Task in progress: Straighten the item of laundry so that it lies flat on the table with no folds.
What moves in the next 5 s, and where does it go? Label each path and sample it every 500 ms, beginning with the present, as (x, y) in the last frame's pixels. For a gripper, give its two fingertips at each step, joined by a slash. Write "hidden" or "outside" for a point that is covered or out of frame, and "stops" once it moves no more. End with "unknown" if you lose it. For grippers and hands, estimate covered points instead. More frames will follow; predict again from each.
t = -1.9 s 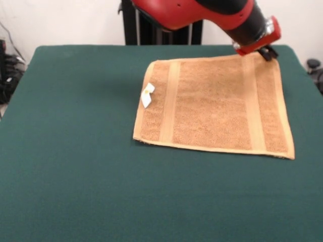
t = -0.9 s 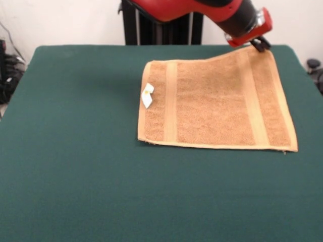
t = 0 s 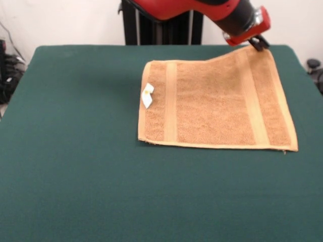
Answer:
orange towel: (216, 101) (213, 105) (213, 105) (211, 105) (208, 105) stops
gripper: (267, 47)/(267, 47) (275, 43)/(260, 50) (274, 45)/(258, 51) (237, 67)/(222, 71) (209, 77)/(193, 79) (191, 79)/(174, 80) (188, 78)/(171, 79) (185, 79)/(168, 80) (190, 81)/(173, 81) (196, 87)/(179, 88) (198, 93)/(182, 95)

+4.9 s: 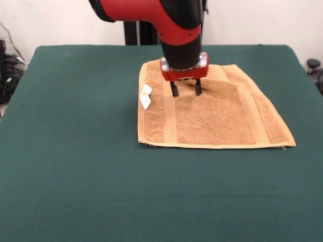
orange towel: (206, 106) (206, 106) (206, 107) (206, 107) (206, 107) (206, 108) (198, 128) (174, 149) (157, 159) stops
gripper: (198, 94)/(181, 95) (199, 93)/(183, 95) (198, 95)/(182, 97) (195, 100)/(180, 102) (195, 100)/(180, 102) (194, 101)/(179, 103) (183, 116)/(171, 116) (154, 146)/(139, 145) (133, 152)/(113, 149) (135, 152)/(115, 149) (144, 138)/(124, 136)

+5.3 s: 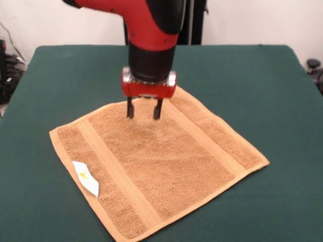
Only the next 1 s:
gripper: (155, 117)/(136, 115) (163, 92)/(145, 91) (166, 86)/(148, 85)

